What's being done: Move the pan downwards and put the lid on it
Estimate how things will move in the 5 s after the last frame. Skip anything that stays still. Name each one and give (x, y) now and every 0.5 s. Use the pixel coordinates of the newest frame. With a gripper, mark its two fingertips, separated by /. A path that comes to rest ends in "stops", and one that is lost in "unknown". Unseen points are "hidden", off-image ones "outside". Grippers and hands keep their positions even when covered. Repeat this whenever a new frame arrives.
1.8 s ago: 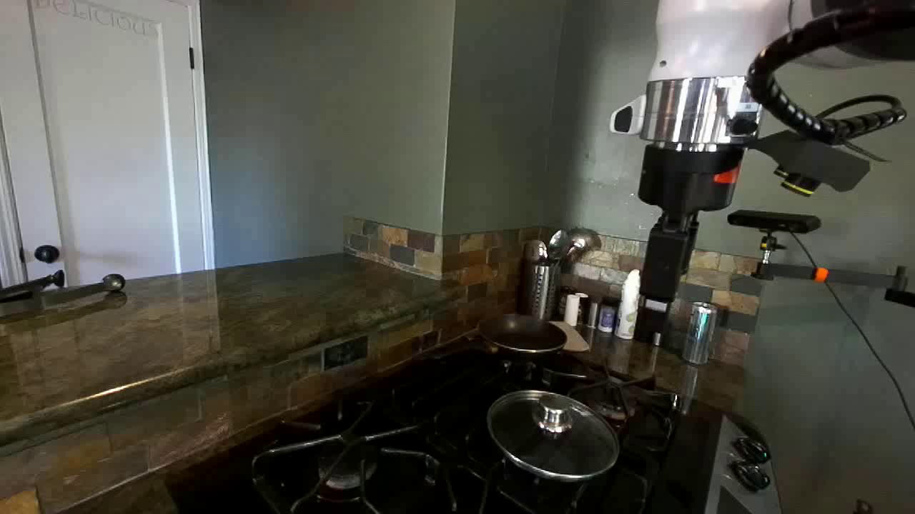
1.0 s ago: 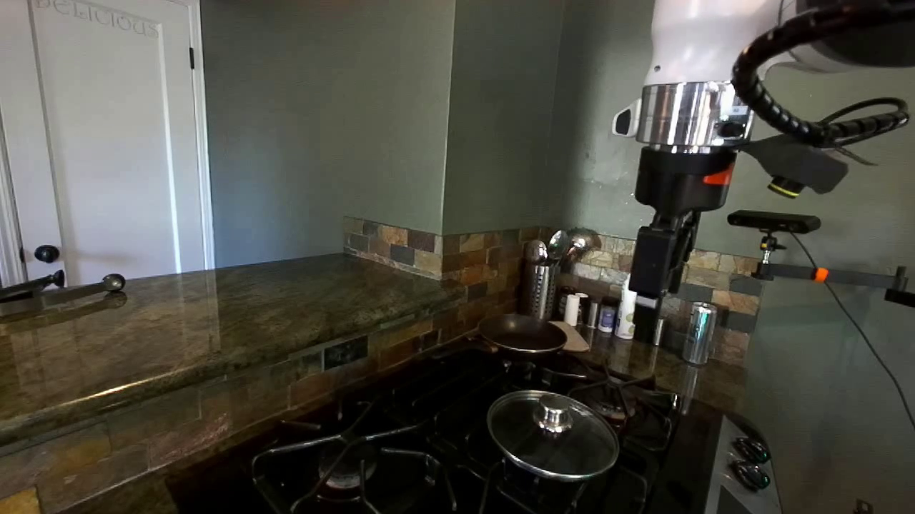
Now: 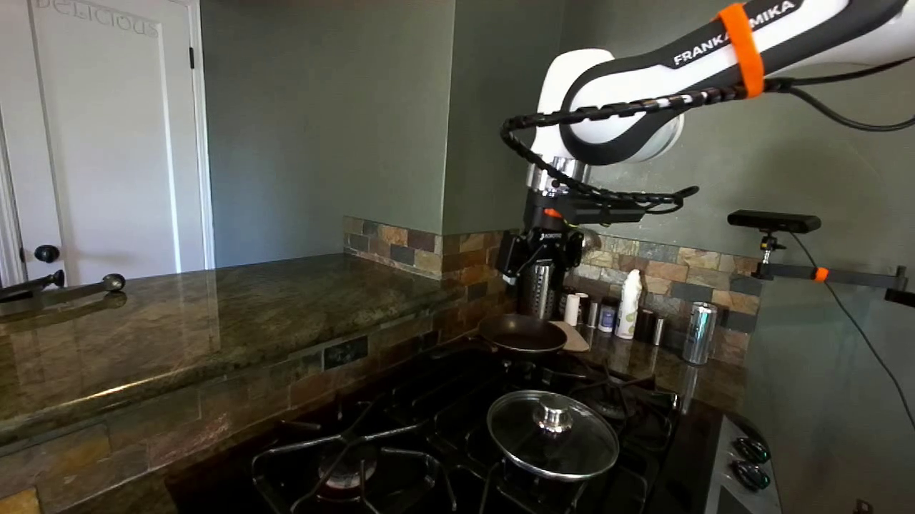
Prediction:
gripper: (554, 291)/(513, 299) (543, 292)/(503, 299) (519, 274)/(487, 282) (513, 278)/(499, 294) (506, 294)/(507, 316) (506, 305)/(510, 328) (504, 305)/(508, 327) (488, 308)/(500, 328) (483, 317)/(497, 338) (481, 323)/(495, 343) (478, 330)/(492, 351)

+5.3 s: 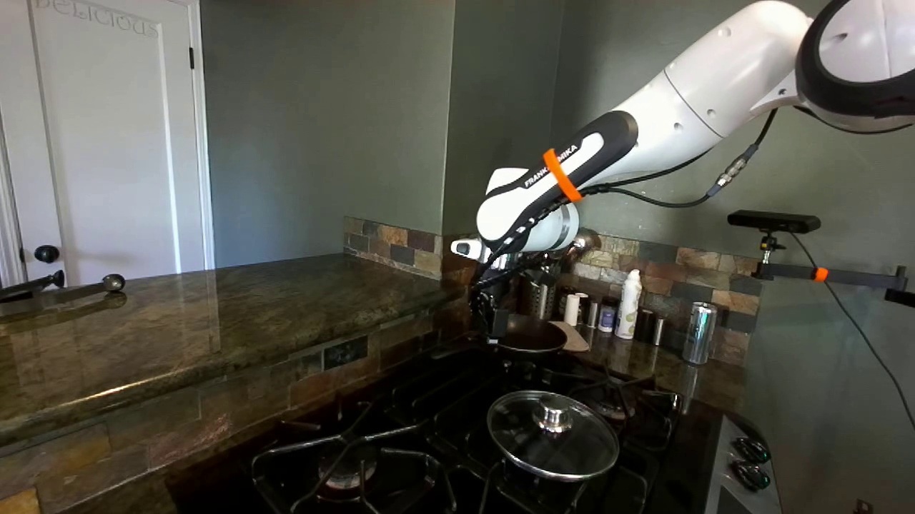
dark frying pan: (516, 336) (516, 336) (516, 336) (516, 336) (516, 336) (516, 336) (517, 336) (520, 336) (525, 336) (534, 338) (546, 343)
gripper: (475, 332)/(489, 354) (471, 338)/(483, 358) (468, 346)/(475, 359) (466, 341)/(478, 359) (469, 339)/(484, 360) (473, 350)/(482, 362) (474, 351)/(482, 362) (475, 348)/(482, 360) (479, 346)/(485, 357) (488, 343)/(491, 355) (497, 344)/(498, 356)

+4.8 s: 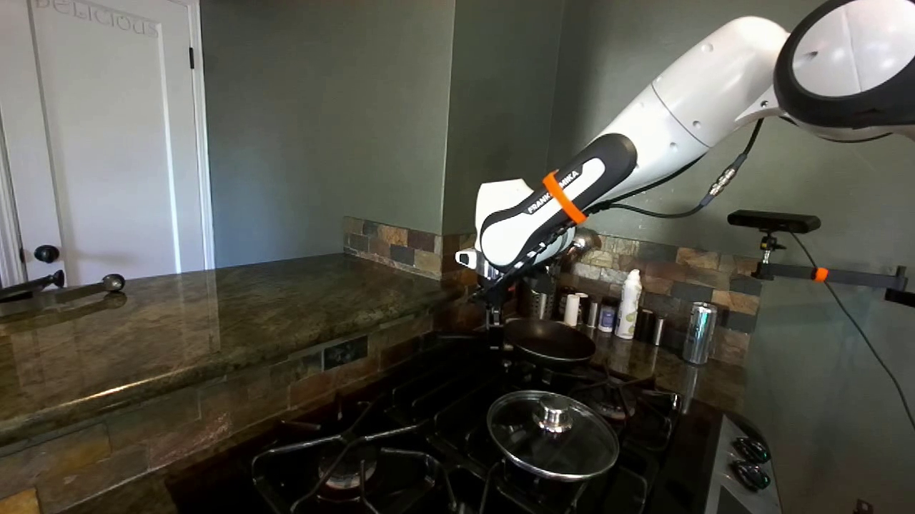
dark frying pan: (540, 341) (554, 346) (567, 350) (580, 355) (591, 358) (596, 360) (602, 362) stops
gripper: (494, 345)/(495, 356) (506, 344)/(506, 356) (518, 347)/(518, 358) (529, 352)/(529, 364) (538, 354)/(539, 366) (543, 357)/(544, 369) (548, 358)/(549, 371) (552, 360)/(553, 373) (552, 351)/(553, 372) (553, 340)/(551, 365) (552, 312)/(543, 336)

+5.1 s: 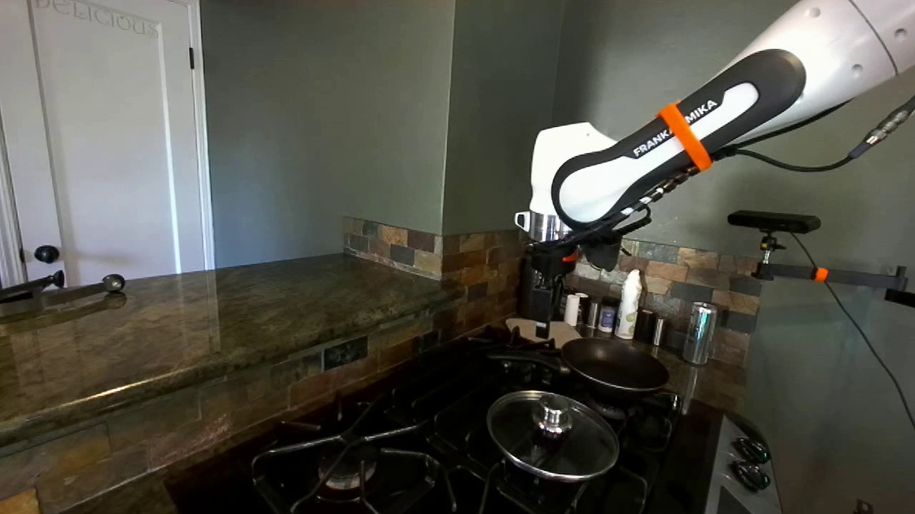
gripper: (554, 313)/(544, 337) (556, 325)/(542, 351) (554, 328)/(541, 354) (565, 352)/(557, 376) (575, 363)/(566, 390) (568, 367)/(556, 395) (573, 378)/(558, 407) (568, 385)/(552, 415) (570, 392)/(553, 424) (564, 402)/(553, 422) (565, 391)/(547, 423)

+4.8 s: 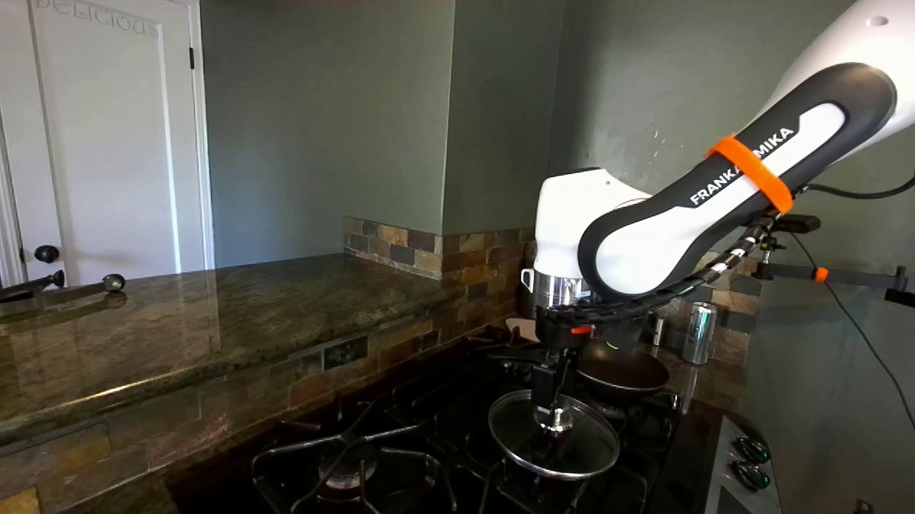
gripper: (565, 393)/(548, 423) (559, 400)/(547, 422) (555, 399)/(546, 416) (559, 393)/(544, 420) (558, 396)/(545, 423) (555, 398)/(544, 423) (556, 401)/(544, 432) (548, 402)/(541, 419) (557, 396)/(546, 428) stops

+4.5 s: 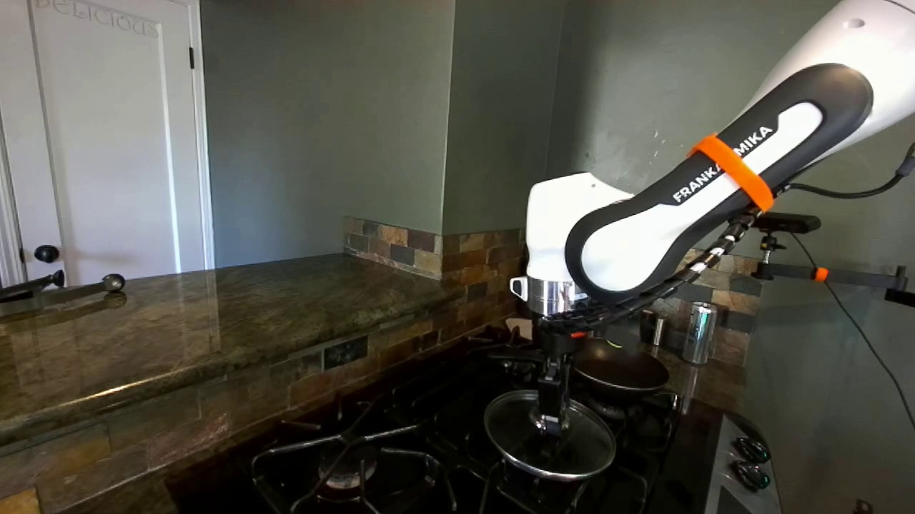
glass lid with metal knob: (549, 434) (544, 433) (539, 431) (535, 430) (535, 430) (532, 429) (524, 425) stops
gripper: (562, 405)/(555, 432) (559, 402)/(553, 424) (558, 408)/(554, 422) (560, 393)/(551, 425) (555, 388)/(545, 422) (549, 395)/(541, 422) (545, 407)/(542, 415) (545, 404)/(542, 414) (536, 380)/(527, 408) (528, 381)/(516, 413) (523, 394)/(517, 411)

